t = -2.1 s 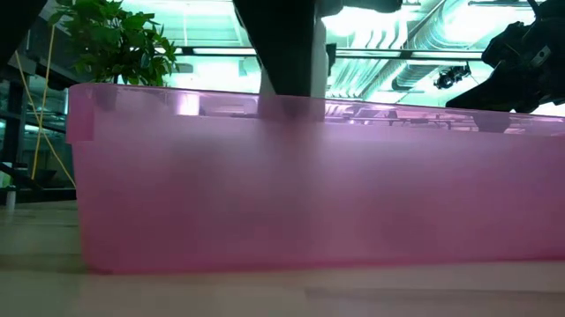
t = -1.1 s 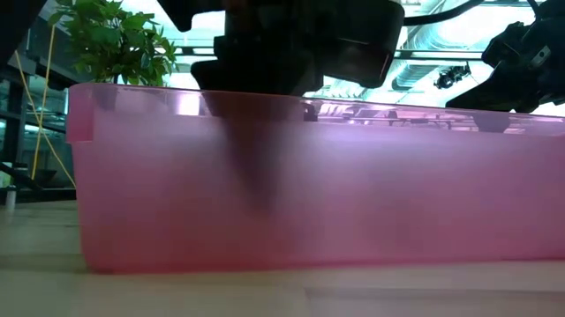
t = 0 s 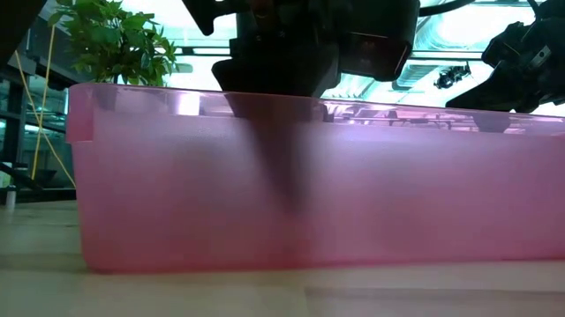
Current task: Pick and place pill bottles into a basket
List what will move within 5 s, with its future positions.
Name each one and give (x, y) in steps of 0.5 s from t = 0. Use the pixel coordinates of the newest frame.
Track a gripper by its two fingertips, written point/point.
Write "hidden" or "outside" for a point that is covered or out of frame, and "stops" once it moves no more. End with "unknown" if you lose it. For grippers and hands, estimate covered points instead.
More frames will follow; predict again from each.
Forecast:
robot's left gripper: (309, 196)/(306, 189) (306, 189)/(300, 176) (290, 183)/(280, 161) (303, 87)/(297, 44) outside outside outside outside (145, 48)/(144, 46) (144, 58)/(143, 56) (143, 62)/(142, 60)
robot's right gripper: (447, 108)/(447, 108) (447, 108)/(447, 108) (447, 108)/(447, 108) (447, 110)/(447, 110) (446, 111)/(446, 111) (447, 116)/(447, 116) (445, 114)/(445, 114) (441, 106)/(441, 106) (437, 98)/(437, 98) (434, 99)/(434, 100) (428, 56)/(428, 74)

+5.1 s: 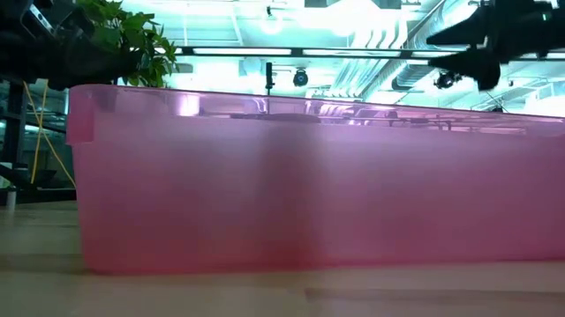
robot's left gripper: (143, 62)/(142, 60) (143, 72)/(142, 70) (144, 72)/(143, 70) (143, 80)/(142, 76) stops
robot's right gripper: (426, 44)/(427, 62) (396, 42)/(401, 56) (347, 78)/(351, 88) (310, 106)/(312, 113) (299, 142)/(299, 149) (304, 153)/(299, 154) (303, 159)/(298, 158) (305, 180)/(299, 178) stops

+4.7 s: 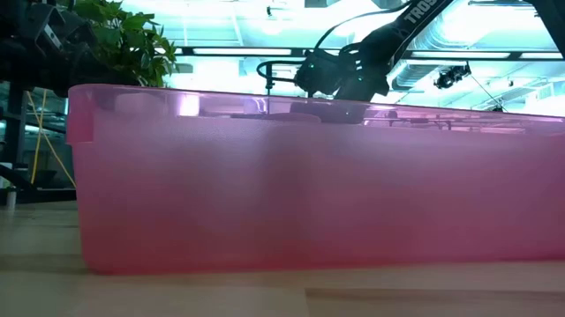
amber pill bottle: hidden hidden (297, 128) (316, 68) (342, 35) (357, 26) (362, 68) (355, 141) (368, 164) (372, 182) (373, 189)
robot's right gripper: (304, 180)/(300, 178) (305, 172)/(302, 172) (295, 114)/(291, 122) (321, 46)/(311, 60) (349, 21)/(330, 45) outside/(345, 22) (372, 52)/(344, 69) (363, 122)/(335, 126) (383, 150)/(354, 153) (362, 139)/(337, 144) (375, 160)/(348, 163)

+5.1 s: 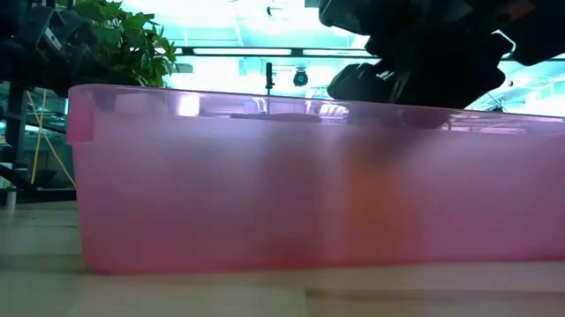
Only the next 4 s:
robot's left gripper: (145, 82)/(144, 80) (145, 82)/(145, 80) (146, 83)/(145, 81) (146, 83)/(146, 81) (145, 81)/(144, 79) (146, 66)/(144, 64) (148, 72)/(147, 71) stops
robot's right gripper: (377, 159)/(348, 163) (366, 103)/(339, 116) (307, 51)/(307, 60) (402, 63)/(402, 63) (428, 77)/(428, 77) (436, 80)/(436, 80) (435, 80)/(435, 80) (433, 84)/(433, 84) (429, 90)/(429, 90)

